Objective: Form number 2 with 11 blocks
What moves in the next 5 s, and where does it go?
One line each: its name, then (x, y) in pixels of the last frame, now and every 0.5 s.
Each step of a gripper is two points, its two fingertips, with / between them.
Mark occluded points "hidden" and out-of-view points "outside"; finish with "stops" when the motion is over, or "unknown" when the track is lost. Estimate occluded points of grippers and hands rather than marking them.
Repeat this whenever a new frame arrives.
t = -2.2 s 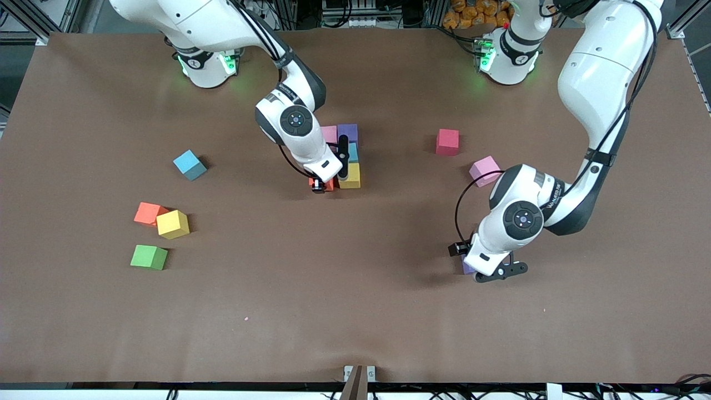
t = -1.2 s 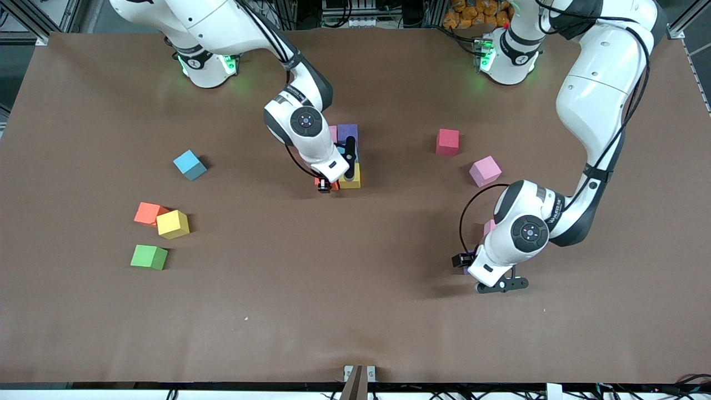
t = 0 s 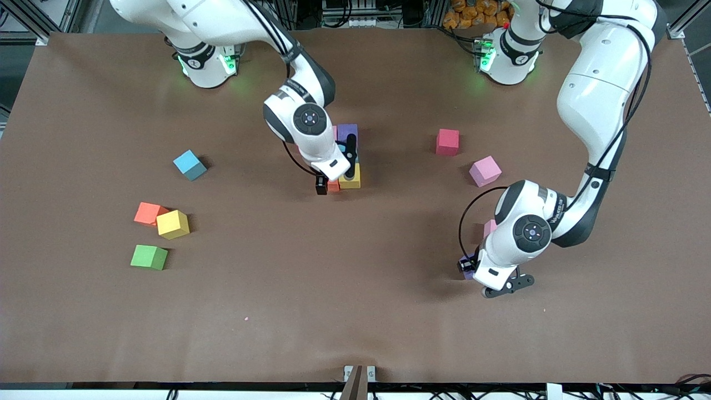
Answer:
purple block: (473, 267) (440, 244) hidden hidden (337, 171) (321, 168) (311, 170) (308, 172) stops
robot's left gripper: (466, 269)/(483, 263) (434, 251)/(447, 240) (387, 220)/(398, 205) (354, 190)/(360, 174) (335, 176)/(337, 160) (319, 176)/(319, 160) (309, 175)/(310, 160) (308, 179)/(308, 164) stops
robot's right gripper: (324, 189)/(326, 162) (298, 189)/(303, 160) (189, 216)/(211, 188) (129, 216)/(158, 196) (136, 222)/(163, 202) (126, 226)/(143, 199) (138, 221)/(147, 194) (145, 227)/(153, 199) stops

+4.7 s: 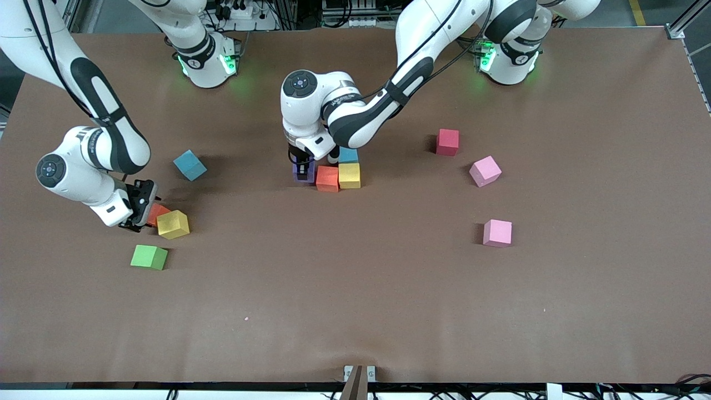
orange block: (157, 214) (157, 214) (156, 214) (152, 215) (166, 216) (174, 217) (192, 218) (225, 213) (272, 203) (308, 198) (307, 197)
robot's left gripper: (303, 177)/(303, 162) (304, 177)/(304, 162) (305, 177)/(305, 162) (306, 180)/(306, 165) (307, 183)/(307, 169) (305, 186)/(306, 164) (301, 182)/(302, 157) (317, 184)/(320, 157) (381, 216)/(383, 186) (443, 243)/(450, 212) (466, 248)/(484, 221)
robot's right gripper: (148, 225)/(157, 200) (151, 222)/(157, 205) (151, 222)/(157, 206) (144, 223)/(151, 207) (160, 225)/(168, 208) (162, 225)/(170, 209) (175, 226)/(186, 210) (215, 217)/(229, 206) (265, 200)/(282, 194) (300, 197)/(317, 195) (296, 202)/(313, 200)

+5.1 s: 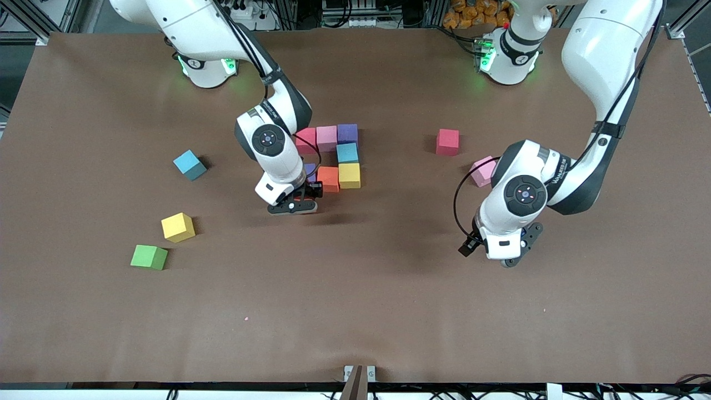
robot's left gripper: (466, 248)/(486, 224) (481, 247)/(508, 232) (481, 240)/(512, 237) (488, 234)/(519, 239) (485, 231)/(515, 236) (483, 231)/(512, 235) (482, 232)/(511, 237) (484, 233)/(513, 237) stops
robot's right gripper: (296, 202)/(313, 200) (302, 200)/(318, 198) (301, 199)/(317, 198) (300, 198)/(316, 197) (299, 198)/(317, 197) (288, 197)/(317, 197) (220, 207)/(253, 204) (182, 222)/(213, 214) (157, 236)/(186, 224) stops

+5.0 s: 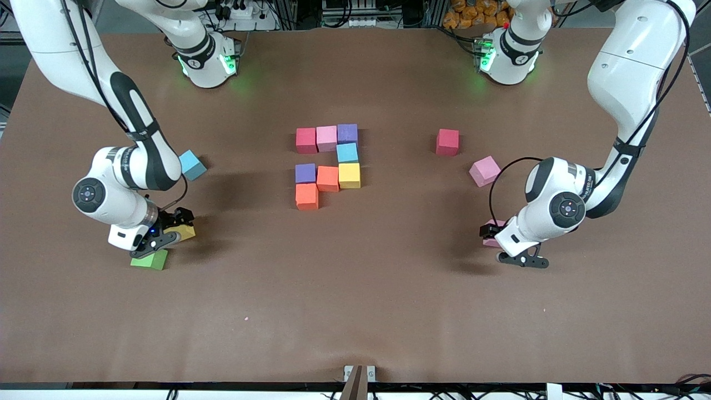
yellow block: (178, 228) (178, 230) (180, 232) (229, 226) (279, 215) (302, 212) (299, 215) (296, 217) (298, 219) (304, 221) (308, 220)
robot's right gripper: (162, 237)/(189, 224) (171, 237)/(189, 228) (170, 239)/(187, 229) (210, 236)/(227, 227) (275, 216)/(294, 213) (295, 213)/(313, 213) (291, 220)/(309, 219) (285, 221)/(304, 220) (287, 221)/(305, 221) (295, 225)/(313, 225) (299, 225)/(317, 224)

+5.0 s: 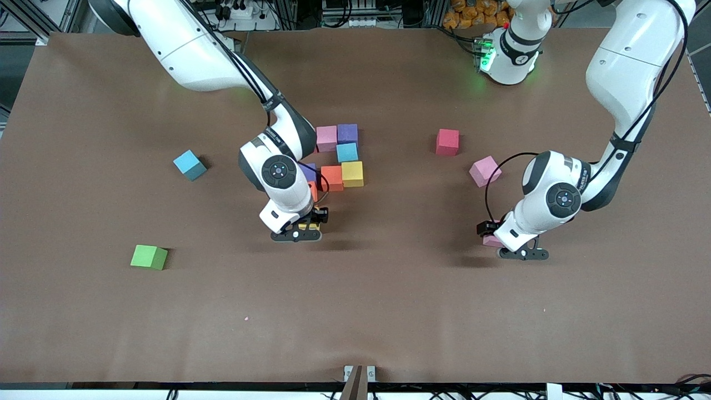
pink block: (497, 233) (497, 233) (497, 234) (498, 237) (493, 241) (466, 241) (429, 236) (393, 226) (368, 215) (355, 214) (353, 222)
robot's left gripper: (483, 235)/(512, 236) (483, 235)/(512, 236) (487, 236)/(506, 237) (488, 238)/(506, 239) (483, 244)/(501, 243) (456, 244)/(475, 241) (423, 239)/(441, 234) (383, 228)/(398, 218) (367, 222)/(374, 206) (356, 224)/(355, 207) (351, 233)/(348, 217)
robot's right gripper: (299, 225)/(317, 224) (298, 222)/(315, 221) (298, 220)/(316, 219) (298, 218)/(316, 217) (290, 219)/(318, 219) (258, 224)/(291, 226) (164, 210)/(204, 208) (81, 185)/(125, 185) (14, 151)/(62, 153) outside/(41, 147) outside/(44, 148)

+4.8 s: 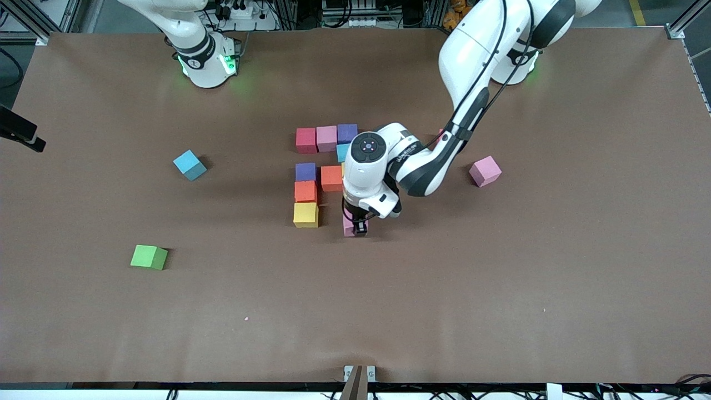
pink block: (355, 223) (349, 221) (342, 218) (337, 216) stops
robot's left gripper: (356, 232)/(353, 216) (344, 232)/(342, 216) (337, 226)/(336, 210) (337, 226)/(336, 211) (333, 224)/(332, 208) (332, 226)/(331, 207) (332, 230)/(330, 204) (336, 232)/(335, 205) (355, 239)/(353, 211) (367, 232)/(365, 204) (400, 224)/(400, 195)
robot's right gripper: outside/(42, 148) outside/(44, 149) (1, 149)/(50, 151) (18, 152)/(61, 152) (14, 153)/(61, 154) (14, 156)/(63, 157) (11, 152)/(59, 154) stops

